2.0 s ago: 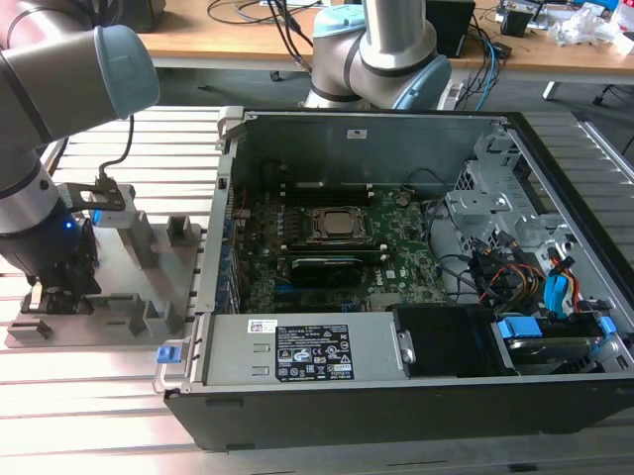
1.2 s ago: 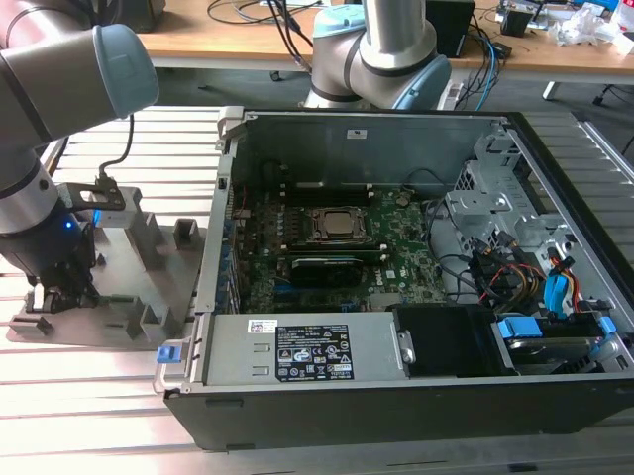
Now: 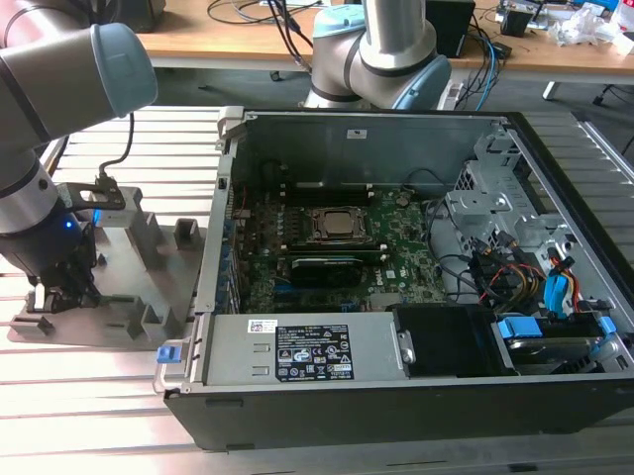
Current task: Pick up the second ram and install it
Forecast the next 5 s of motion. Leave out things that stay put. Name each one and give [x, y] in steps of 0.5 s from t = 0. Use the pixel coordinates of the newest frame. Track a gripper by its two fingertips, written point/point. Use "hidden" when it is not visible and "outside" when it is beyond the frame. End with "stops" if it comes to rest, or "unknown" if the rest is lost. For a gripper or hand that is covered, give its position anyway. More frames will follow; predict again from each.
green RAM stick: [83, 301] [83, 301] [83, 301] [83, 301] [81, 298] [79, 295] [77, 291] [73, 286] [70, 282] [67, 277] [62, 271]
gripper: [94, 313]/[93, 316] [94, 313]/[93, 316] [94, 313]/[94, 316] [94, 313]/[94, 316] [94, 313]/[93, 316] [91, 309]/[90, 312] [88, 304]/[87, 307] [84, 299]/[83, 302] [82, 297]/[81, 300] [79, 293]/[78, 296] [75, 287]/[74, 290]

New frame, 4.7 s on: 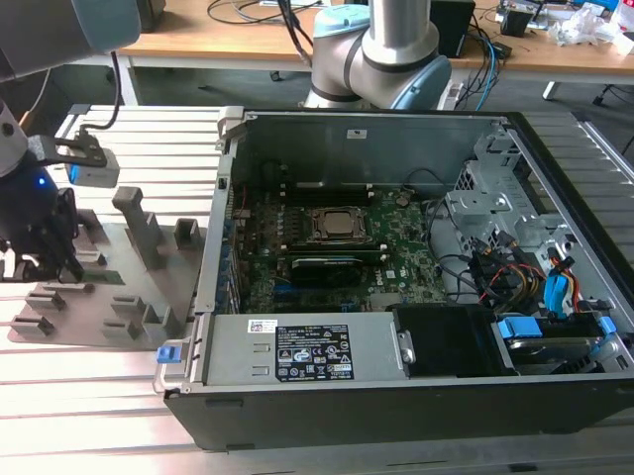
green RAM stick: [65, 275] [60, 268] [56, 261] [52, 254] [47, 247] [42, 240] [37, 234] [33, 227] [26, 219] [19, 209] [13, 197]
gripper: [78, 290]/[77, 293] [73, 285]/[72, 288] [68, 278]/[67, 281] [64, 272]/[62, 275] [60, 267]/[59, 270] [55, 260]/[54, 263] [50, 253]/[49, 256] [44, 246]/[43, 249] [40, 240]/[38, 243] [33, 231]/[32, 234] [25, 220]/[24, 223]

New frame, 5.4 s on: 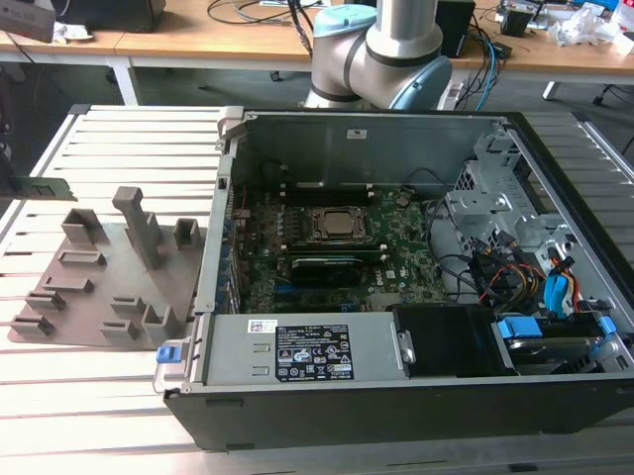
green RAM stick: [8, 187] [4, 178] [3, 165] [3, 153] [2, 140] [1, 129] [1, 117] [1, 102] [1, 93] hidden hidden
gripper: [19, 212]/[18, 215] [11, 200]/[9, 204] [2, 188]/[0, 192] outside outside outside outside outside outside outside outside

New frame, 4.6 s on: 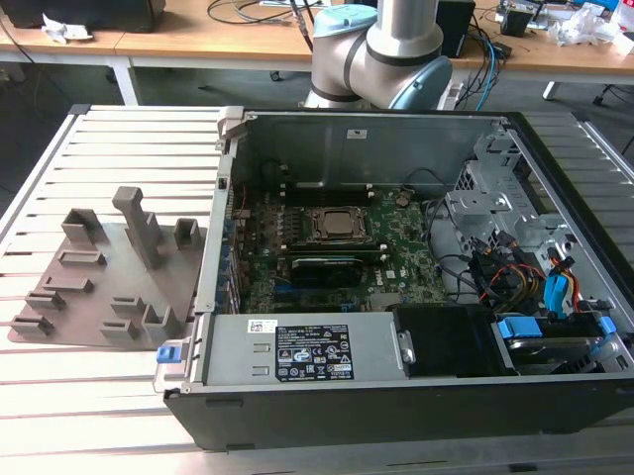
green RAM stick: hidden hidden hidden [11, 75] [36, 93] [66, 102] [96, 111] [126, 117] [156, 124] [183, 131] [209, 138]
gripper: outside outside outside outside [44, 122]/[42, 125] [78, 132]/[76, 135] [106, 137]/[104, 141] [136, 143]/[135, 147] [169, 150]/[168, 153] [203, 156]/[203, 159] [222, 160]/[221, 163]

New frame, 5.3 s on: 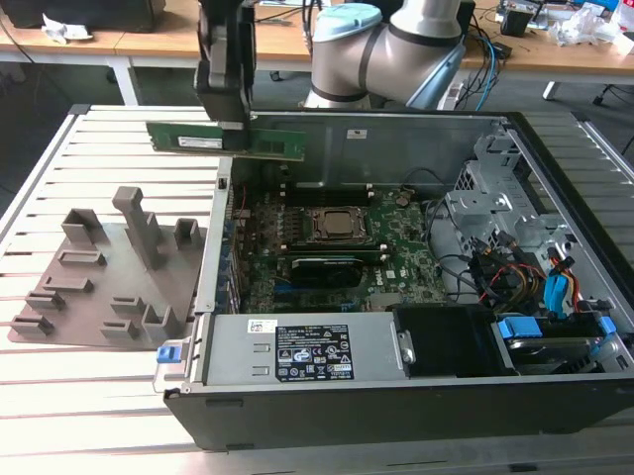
green RAM stick: [227, 142] [246, 146] [271, 152] [301, 159] [316, 168] [332, 177] [342, 184] [355, 177] [361, 172] [366, 172] [370, 173]
gripper: [236, 163]/[236, 166] [257, 167]/[257, 170] [280, 172]/[280, 175] [301, 176]/[301, 179] [320, 180]/[320, 183] [336, 190]/[337, 193] [347, 199]/[347, 202] [359, 191]/[359, 194] [364, 184]/[365, 187] [370, 185]/[371, 187] [375, 183]/[375, 186]

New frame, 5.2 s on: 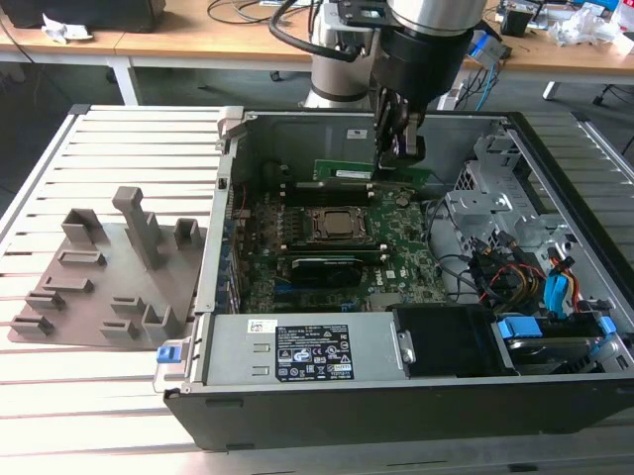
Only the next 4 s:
green RAM stick: [371, 173] [373, 176] [374, 179] [374, 182] [373, 183] [373, 185] [371, 190] [371, 196] [370, 200]
gripper: [376, 185]/[376, 187] [378, 190]/[378, 193] [378, 191]/[379, 194] [378, 191]/[379, 194] [378, 192]/[379, 194] [378, 194]/[378, 197] [377, 200]/[377, 203] [376, 205]/[376, 208] [375, 210]/[375, 212]

